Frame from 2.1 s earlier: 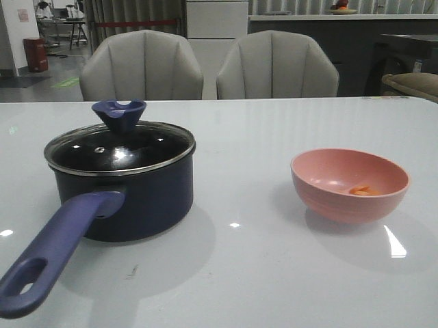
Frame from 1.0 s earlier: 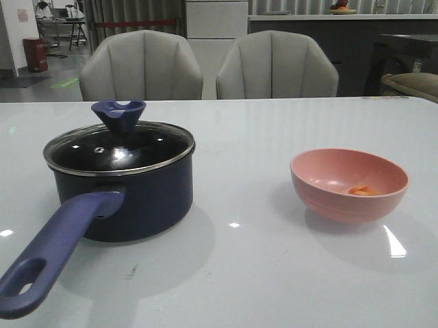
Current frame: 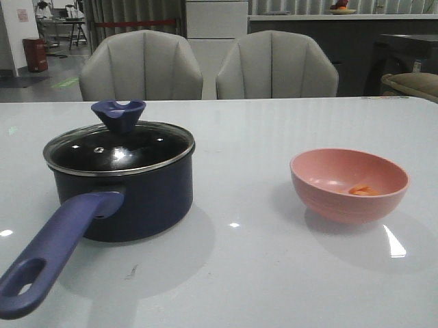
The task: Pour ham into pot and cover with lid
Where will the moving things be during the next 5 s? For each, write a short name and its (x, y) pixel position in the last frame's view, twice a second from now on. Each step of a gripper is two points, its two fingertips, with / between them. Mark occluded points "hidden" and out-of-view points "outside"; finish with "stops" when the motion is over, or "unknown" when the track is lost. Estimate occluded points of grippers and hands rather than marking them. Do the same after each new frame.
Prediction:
glass lid with blue knob: (120, 145) (120, 145) (120, 145) (120, 145) (120, 145) (120, 145) (121, 144) (101, 119) (51, 117) (2, 156) (3, 191)
left gripper: outside outside outside outside (70, 82)/(131, 86) (89, 107)/(152, 114) (96, 121)/(156, 126) (77, 93)/(136, 99) (60, 71)/(119, 78) outside outside

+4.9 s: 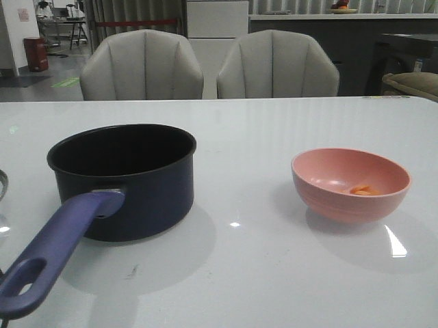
glass lid with blue knob: (3, 184) (3, 208) stops
right gripper: outside outside outside outside outside outside outside outside outside (405, 135)/(436, 139) (377, 181)/(414, 184)

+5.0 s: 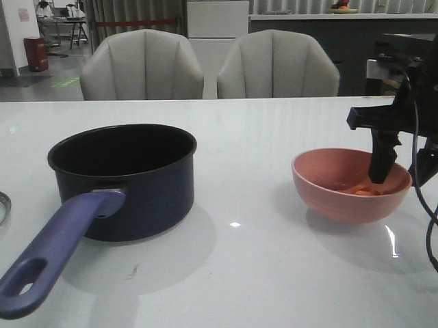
pink bowl: (350, 185) (345, 178) (269, 77) (210, 76) (151, 75) (95, 74) (113, 73) (139, 82) (251, 92) (345, 129) (350, 179)
orange ham slices: (363, 192) (353, 184) (270, 90) (218, 109) (166, 128) (116, 147) hidden hidden hidden hidden hidden
right gripper: (376, 181)/(415, 184) (381, 180)/(399, 181) (304, 75)/(323, 73) (246, 88)/(263, 87) (189, 100)/(203, 100) (134, 112)/(146, 113) (131, 88)/(147, 90) (163, 81)/(183, 80) (289, 90)/(313, 86) (379, 130)/(405, 127) (375, 175)/(408, 175)

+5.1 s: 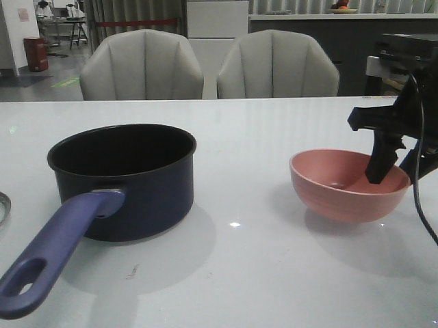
right gripper: (373, 180)/(407, 180) (382, 104)/(420, 106) (409, 36)/(437, 38) outside outside outside outside outside outside outside outside

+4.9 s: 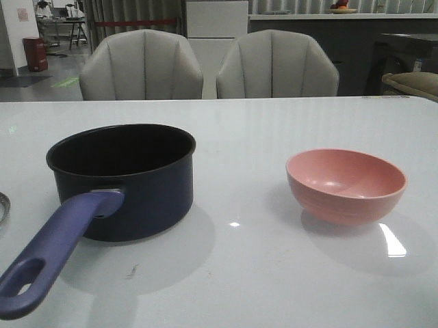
glass lid with blue knob: (3, 208) (3, 208) (3, 208) (3, 158) (29, 125) (90, 114) (116, 125) (118, 133) (118, 135) (119, 138) (119, 142)
left gripper: outside outside outside outside outside (86, 77)/(141, 78) (92, 92)/(145, 94) (94, 101)/(148, 104) (94, 102)/(147, 105) (95, 105)/(149, 107) (100, 98)/(156, 101)

